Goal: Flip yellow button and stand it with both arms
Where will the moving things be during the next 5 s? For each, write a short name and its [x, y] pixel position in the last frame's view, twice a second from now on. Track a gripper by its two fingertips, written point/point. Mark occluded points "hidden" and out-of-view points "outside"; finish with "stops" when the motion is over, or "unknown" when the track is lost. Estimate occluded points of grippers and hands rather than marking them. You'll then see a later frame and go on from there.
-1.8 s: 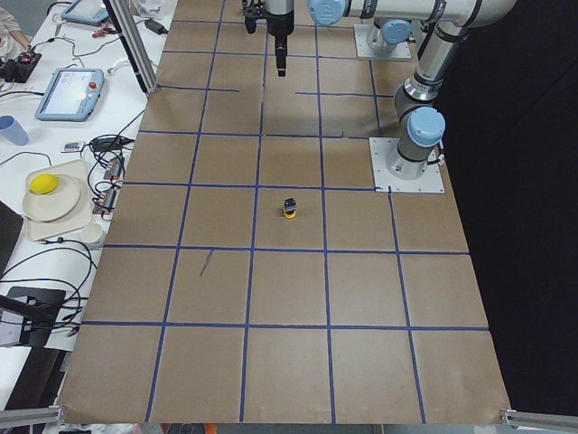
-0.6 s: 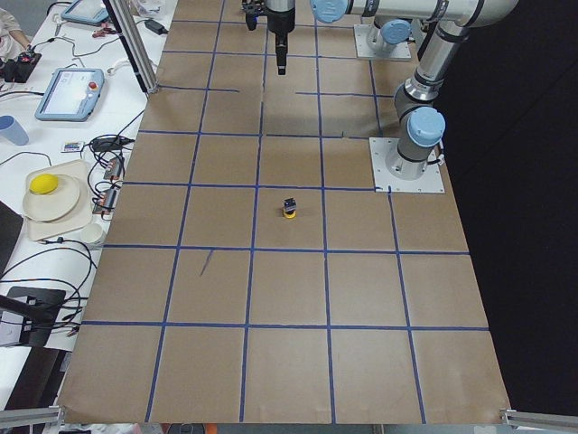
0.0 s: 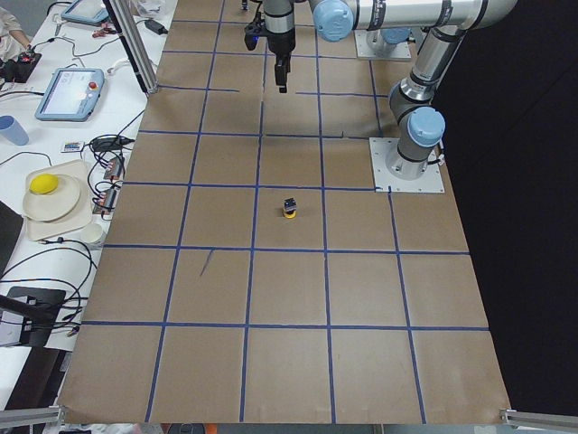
yellow push button with black body: [289, 208] [289, 208] [289, 208] [289, 208] [289, 208] [289, 207] [290, 205] [288, 161] [286, 112] hidden hidden
robot's left gripper: [283, 99]/[287, 80] [277, 135]/[289, 116] [271, 177]/[291, 162] [277, 202]/[299, 189] [280, 211]/[302, 200] [282, 212]/[302, 203] [288, 207]/[298, 203] [284, 179]/[293, 173] [283, 107]/[289, 96] [286, 44]/[289, 32] [285, 1]/outside

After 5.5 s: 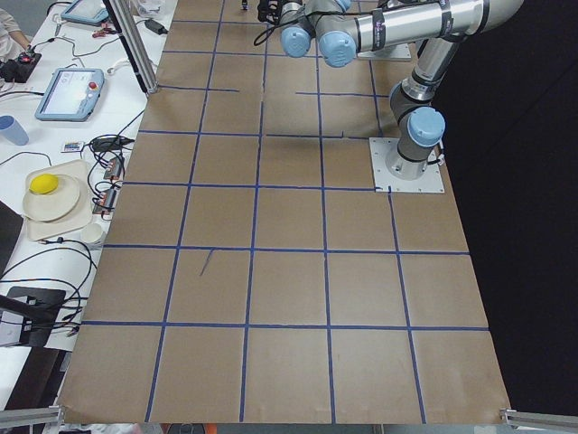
robot's left gripper: outside outside outside outside outside outside [285, 5]/outside [291, 36]/[297, 7] [293, 70]/[299, 45] [292, 89]/[300, 66] [290, 93]/[296, 71]
robot's right gripper: outside outside outside outside outside outside outside outside [282, 1]/[284, 0] [281, 2]/outside outside

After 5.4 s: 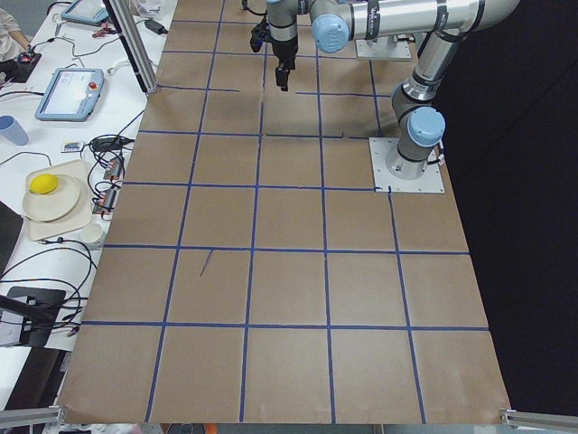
robot's left gripper: [282, 91]/[288, 72] [273, 76]/[277, 59] [284, 72]/[285, 54] [276, 77]/[277, 58] [257, 75]/[259, 57] [264, 73]/[268, 56] [270, 67]/[275, 50] [271, 65]/[275, 48] [274, 63]/[278, 45] [277, 62]/[281, 43] [277, 59]/[281, 40]
robot's right gripper: outside [287, 0]/outside [289, 0]/outside [287, 4]/[280, 1] [286, 5]/[279, 2] [287, 5]/[278, 1] outside outside outside outside outside

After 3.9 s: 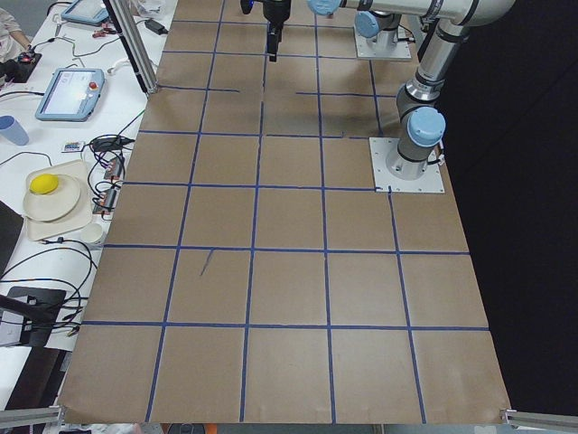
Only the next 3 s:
robot's left gripper: [272, 64]/[276, 46] [276, 62]/[280, 43] [277, 59]/[281, 41] [278, 57]/[282, 39] [277, 54]/[282, 36] [280, 56]/[284, 38] [279, 58]/[283, 40]

